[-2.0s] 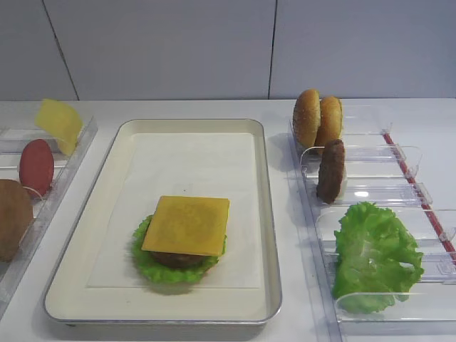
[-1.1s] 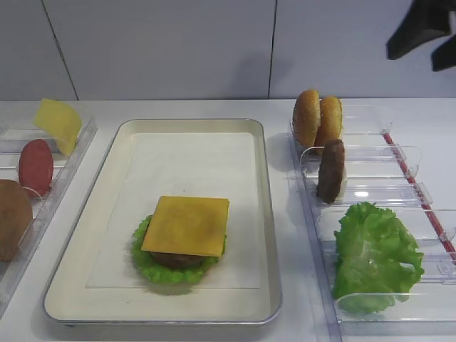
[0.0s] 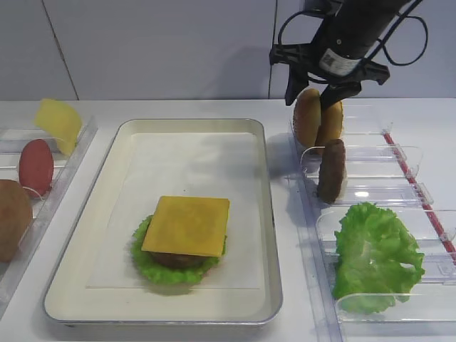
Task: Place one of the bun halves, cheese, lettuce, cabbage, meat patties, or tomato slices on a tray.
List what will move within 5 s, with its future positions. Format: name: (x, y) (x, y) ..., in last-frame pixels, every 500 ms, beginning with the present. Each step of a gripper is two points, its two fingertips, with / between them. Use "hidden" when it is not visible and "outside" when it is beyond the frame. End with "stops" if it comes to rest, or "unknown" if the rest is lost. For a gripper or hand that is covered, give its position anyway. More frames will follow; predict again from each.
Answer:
sesame top bun: (306, 118) (306, 118) (305, 119) (292, 107) (254, 74) (210, 69) (179, 120) (161, 165) (159, 194) (158, 203) (169, 199)
robot's right gripper: (289, 103)/(315, 107) (291, 101)/(311, 105) (293, 109)/(310, 112) (295, 95)/(308, 98) (250, 48)/(263, 55) (164, 21)/(183, 28) (178, 99)/(197, 106) (161, 136)/(175, 148) (158, 171)/(170, 183) (161, 182)/(172, 193) (168, 177)/(179, 189)

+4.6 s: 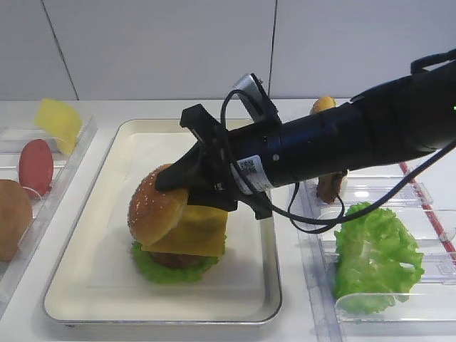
sesame top bun: (158, 204) (170, 200) (171, 209) (178, 213) (182, 214) (185, 217) (186, 218) stops
robot's right gripper: (158, 182)/(169, 193) (169, 177)/(179, 188) (172, 187)/(183, 198) (176, 193)/(189, 206) (179, 195)/(197, 210) (183, 200)/(204, 217) (195, 202)/(220, 216) (198, 207)/(224, 220) (193, 203)/(219, 219) (199, 198)/(226, 212) (235, 167)/(265, 173)

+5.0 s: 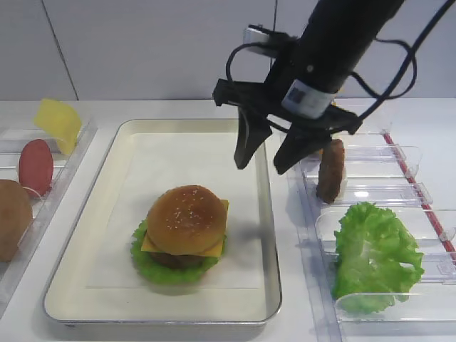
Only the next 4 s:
robot's right gripper: (235, 167)/(265, 173) (298, 95)/(331, 93) (438, 95)/outside outside stops

